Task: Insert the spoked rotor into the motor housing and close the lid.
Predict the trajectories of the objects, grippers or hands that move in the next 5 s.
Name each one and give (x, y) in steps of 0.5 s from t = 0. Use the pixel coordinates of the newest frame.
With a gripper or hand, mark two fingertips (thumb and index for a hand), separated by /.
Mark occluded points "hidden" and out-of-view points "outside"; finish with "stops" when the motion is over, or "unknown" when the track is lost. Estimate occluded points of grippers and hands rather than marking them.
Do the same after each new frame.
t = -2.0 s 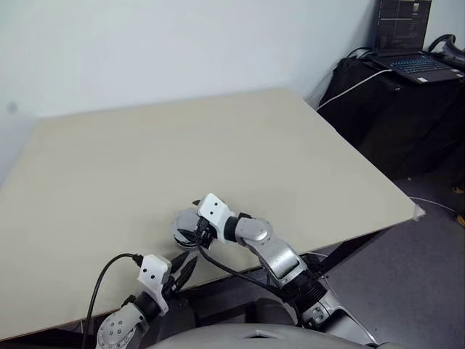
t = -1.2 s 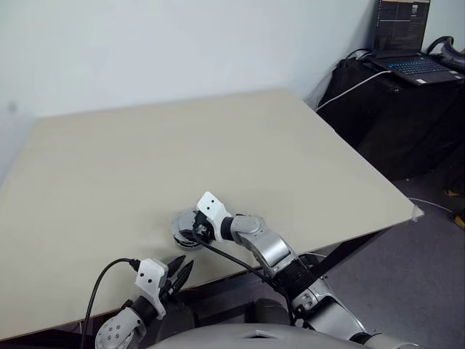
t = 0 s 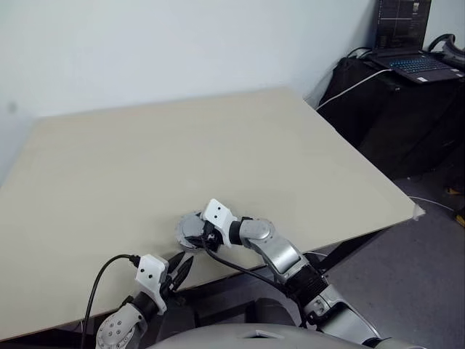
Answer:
left gripper: (185, 251)/(194, 255) (185, 248)/(194, 252) (179, 241)/(187, 246) (161, 210)/(170, 211) (176, 219)/(183, 221) (180, 220)/(187, 222) (182, 220)/(189, 223) (184, 221)/(191, 223) (185, 221)/(192, 224) (184, 223)/(191, 226) (182, 225)/(189, 228)
right gripper: (185, 238)/(197, 214) (186, 239)/(198, 216) (187, 239)/(198, 216) (186, 240)/(197, 217) (186, 240)/(197, 217) (187, 239)/(199, 216) (193, 236)/(208, 212) (211, 221)/(227, 202) (218, 230)/(223, 229) (212, 230)/(216, 234) (204, 226)/(211, 231)

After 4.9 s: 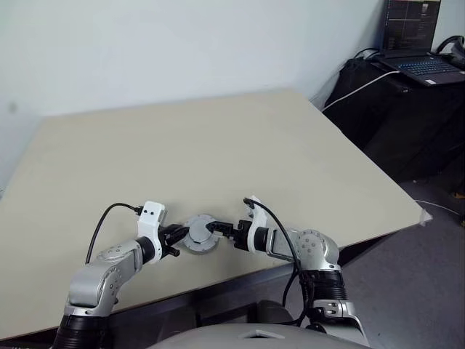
round gray motor lid: (200, 233) (197, 232) (202, 231) (204, 231) (202, 232) (199, 235) (197, 236) (195, 236) (196, 234) (207, 213) (200, 213)
round gray motor housing: (200, 236) (198, 235) (202, 234) (204, 234) (203, 235) (199, 238) (198, 238) (197, 238) (198, 236) (209, 216) (201, 216)
left gripper: (182, 225)/(190, 228) (179, 225)/(185, 228) (184, 227)/(191, 229) (185, 227)/(192, 229) (184, 226)/(191, 229) (182, 225)/(188, 228) (180, 225)/(187, 228) (178, 225)/(186, 228) (156, 214)/(163, 212) (182, 224)/(183, 218) (183, 223)/(184, 217)
right gripper: (206, 226)/(211, 231) (200, 226)/(207, 232) (200, 212)/(206, 220) (203, 213)/(208, 219) (202, 221)/(207, 227) (198, 231)/(204, 237) (201, 236)/(207, 241) (204, 239)/(210, 244) (206, 235)/(211, 241) (219, 214)/(223, 220) (212, 214)/(217, 220)
human hand: outside outside outside outside outside outside outside (448, 72)/(442, 80) (429, 65)/(416, 71) (418, 61)/(406, 65) (418, 61)/(407, 65)

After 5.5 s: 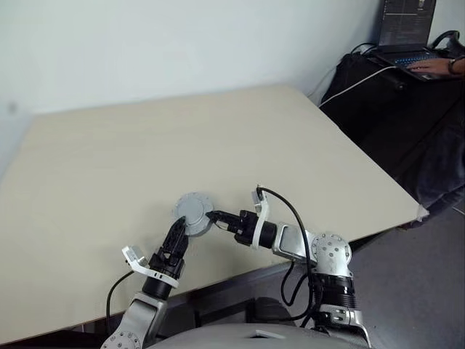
round gray motor lid: (193, 213) (187, 222) (186, 223) (172, 223) (161, 194) (163, 184) (160, 187) (159, 191) (161, 190) stops
round gray motor housing: (194, 216) (188, 225) (187, 226) (173, 225) (162, 197) (163, 187) (160, 190) (160, 194) (162, 193) stops
left gripper: (185, 222)/(185, 216) (181, 222)/(182, 216) (180, 222)/(181, 216) (168, 224)/(169, 217) (158, 195)/(157, 188) (160, 184)/(159, 177) (157, 185)/(158, 178) (147, 220)/(162, 207) (147, 218)/(173, 214) (144, 211)/(177, 212) (147, 211)/(179, 211)
right gripper: (206, 214)/(211, 220) (200, 221)/(206, 227) (198, 220)/(204, 227) (206, 225)/(224, 220) (222, 225)/(241, 205) (232, 232)/(252, 210) (233, 233)/(254, 213) (231, 233)/(252, 214) (245, 220)/(269, 206) (260, 213)/(288, 204) (266, 212)/(295, 206)
human hand: (419, 62)/(407, 66) (416, 61)/(403, 65) (416, 59)/(401, 62) (421, 62)/(410, 65) (415, 64)/(402, 67) (419, 66)/(406, 69) (414, 65)/(402, 69) (402, 64)/(389, 67) (411, 62)/(398, 66) (418, 63)/(406, 67) (419, 64)/(406, 68)

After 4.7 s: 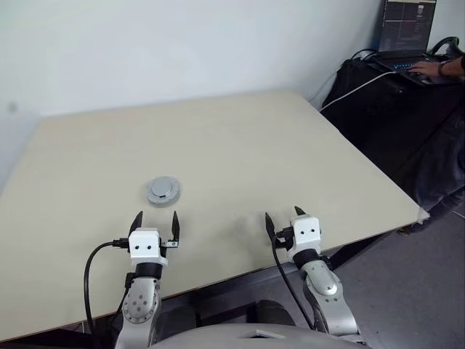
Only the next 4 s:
left gripper: (142, 211)/(175, 211) (148, 211)/(180, 212) (148, 215)/(179, 216) (152, 218)/(182, 220) (154, 218)/(183, 219) stops

